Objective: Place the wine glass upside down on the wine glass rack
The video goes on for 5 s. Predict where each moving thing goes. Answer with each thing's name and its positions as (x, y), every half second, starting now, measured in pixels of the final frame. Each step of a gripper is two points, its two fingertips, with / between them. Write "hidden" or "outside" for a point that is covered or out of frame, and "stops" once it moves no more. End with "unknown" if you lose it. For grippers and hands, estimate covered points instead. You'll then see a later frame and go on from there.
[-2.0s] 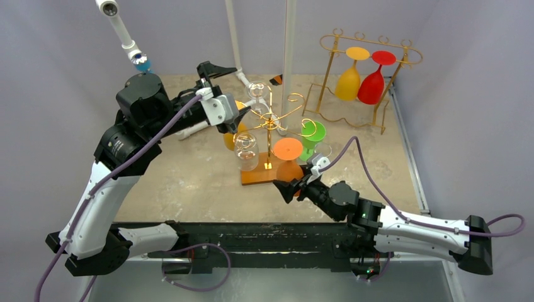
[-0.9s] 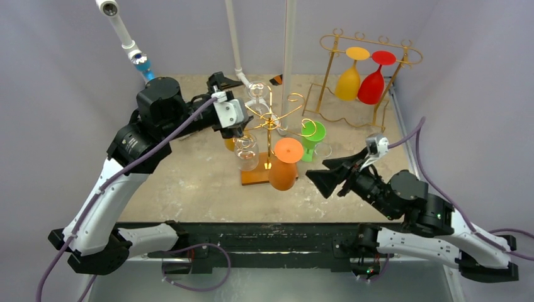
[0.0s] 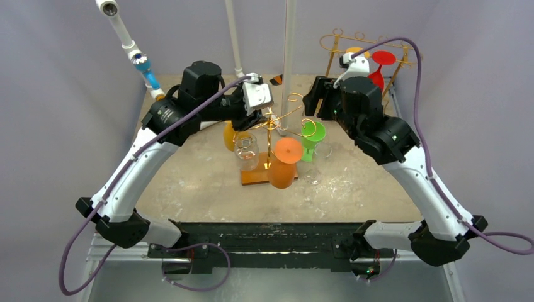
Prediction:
orange wine glass: (284, 166) (284, 166) (284, 166) (284, 166) (284, 166) (283, 166) (282, 166) (277, 165) (266, 159) (259, 156) (258, 156)
yellow wine glass: (235, 130) (235, 130) (235, 130) (235, 130) (235, 130) (235, 130) (235, 130) (238, 124) (246, 113) (252, 105) (251, 105)
clear round wine glass: (246, 153) (246, 153) (246, 153) (246, 153) (245, 153) (245, 153) (245, 153) (242, 148) (239, 134) (237, 125) (237, 125)
clear slender wine glass: (259, 104) hidden hidden hidden hidden hidden hidden hidden hidden (281, 100) (281, 100)
robot's left gripper: (265, 107)/(268, 119) (267, 112)/(270, 130) (271, 106)/(272, 123) (272, 113)/(271, 130) (272, 112)/(270, 129) (267, 112)/(265, 128) (265, 115)/(263, 127) (262, 113)/(260, 125) (262, 102)/(261, 113) (262, 96)/(261, 113) (257, 90)/(256, 113)
robot's right gripper: (306, 97)/(327, 97) (295, 89)/(312, 89) (292, 94)/(307, 94) (291, 97)/(304, 97) (293, 98)/(304, 98) (291, 105)/(301, 105) (291, 108)/(299, 108) (287, 114)/(295, 115) (281, 120)/(288, 120) (278, 121)/(287, 122) (274, 123)/(295, 124)

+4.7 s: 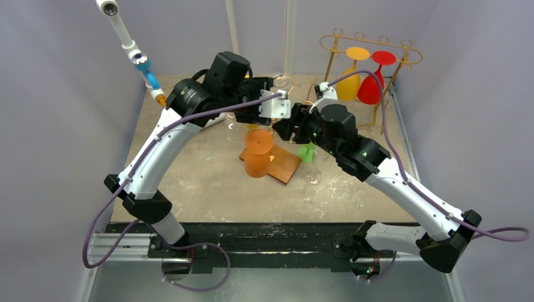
clear tall flute glass: (317, 162) (317, 162) (317, 162) (317, 162) (317, 160) (322, 157) (337, 149) (364, 126) (354, 108) (331, 95) (313, 95)
robot's left gripper: (261, 91)/(260, 111) (255, 86)/(255, 112) (235, 78)/(245, 110) (228, 82)/(239, 111) (229, 85)/(238, 111) (232, 91)/(240, 117) (237, 94)/(245, 122) (263, 97)/(271, 128) (293, 95)/(300, 120) (291, 89)/(292, 91) (279, 72)/(280, 75)
robot's right gripper: (274, 124)/(288, 125) (287, 116)/(309, 118) (326, 124)/(345, 128) (321, 141)/(336, 144) (324, 146)/(333, 147) (330, 150)/(332, 150) (348, 143)/(349, 144) (406, 118)/(408, 119) (374, 92)/(375, 92) (360, 93)/(362, 93) (337, 109)/(353, 105)

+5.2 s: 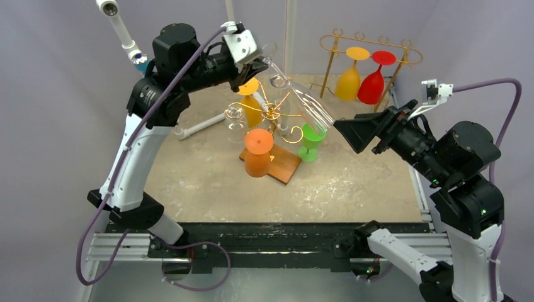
clear tall flute glass: (302, 96) (294, 104) (287, 112) (285, 115) (292, 116) (307, 123) (320, 135) (310, 139) (299, 141) (292, 145) (292, 148)
robot's left gripper: (267, 61)/(268, 65) (265, 60)/(266, 64) (264, 64)/(265, 68) (265, 65)/(266, 69) (266, 64)/(267, 68) (243, 50)/(260, 89) (224, 65)/(242, 102) (214, 70)/(233, 107) (217, 70)/(236, 106) (219, 70)/(238, 106) (224, 69)/(242, 104)
robot's right gripper: (336, 117)/(356, 113) (343, 120)/(364, 111) (293, 109)/(308, 101) (287, 123)/(294, 110) (280, 125)/(285, 119) (305, 134)/(316, 126) (311, 150)/(323, 144) (304, 146)/(316, 140) (292, 153)/(303, 144) (285, 158)/(295, 148) (287, 163)/(297, 152)

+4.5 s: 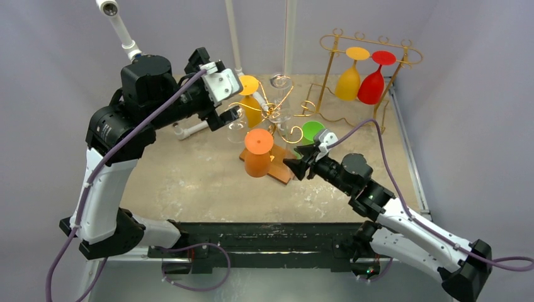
green wine glass: (311, 139) (311, 139) (311, 139) (311, 139) (311, 139) (311, 139) (311, 139) (311, 139) (311, 139) (313, 137) (323, 125)
robot's right gripper: (284, 159)/(295, 148) (287, 164)/(297, 152) (288, 166)/(298, 154) (291, 161)/(302, 151) (288, 162)/(304, 150) (299, 160)/(318, 148) (310, 136)/(332, 137) (321, 128)/(338, 132) (323, 128)/(335, 131) (326, 133)/(326, 133) (336, 123)/(337, 123)

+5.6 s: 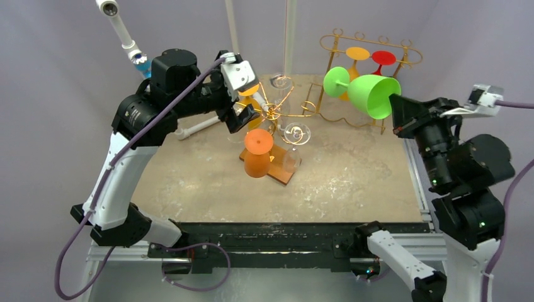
green wine glass: (365, 93) (322, 89) (308, 91) (290, 97) (272, 107) (278, 109) (277, 113) (290, 110) (323, 104) (345, 98) (331, 102)
robot's left gripper: (244, 80)/(259, 114) (263, 74)/(278, 105) (278, 78)/(281, 84) (260, 66)/(261, 68) (247, 61)/(248, 63) (263, 64)/(264, 66) (266, 68)/(266, 70) (258, 46)/(269, 89) (218, 32)/(246, 74) (207, 54)/(235, 93) (201, 57)/(230, 96)
robot's right gripper: (393, 92)/(394, 92) (353, 79)/(354, 79) (339, 79)/(339, 79) (324, 107)/(342, 93) (308, 113)/(315, 92) (276, 123)/(278, 104) (271, 137)/(272, 121) (276, 130)/(281, 113) (317, 108)/(338, 101) (329, 110)/(349, 107) (317, 113)/(335, 107)

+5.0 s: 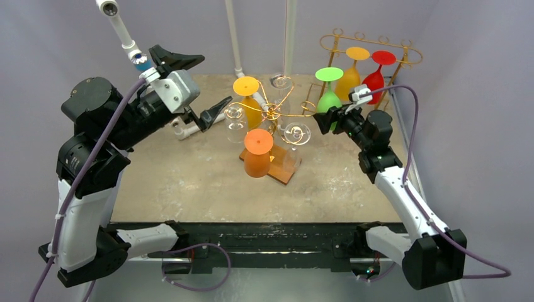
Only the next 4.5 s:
green wine glass: (330, 103) (312, 109) (307, 115) (305, 121) stops
robot's left gripper: (202, 57)/(231, 95) (208, 58)/(235, 96) (212, 62)/(238, 98) (216, 61)/(241, 97) stops
robot's right gripper: (316, 114)/(333, 107) (300, 122)/(316, 113) (295, 129)/(310, 117) (294, 135)/(308, 122) (296, 137)/(310, 123) (297, 140)/(311, 129) (297, 138)/(311, 128) (294, 133)/(308, 124) (294, 135)/(312, 124) (302, 135)/(323, 124)

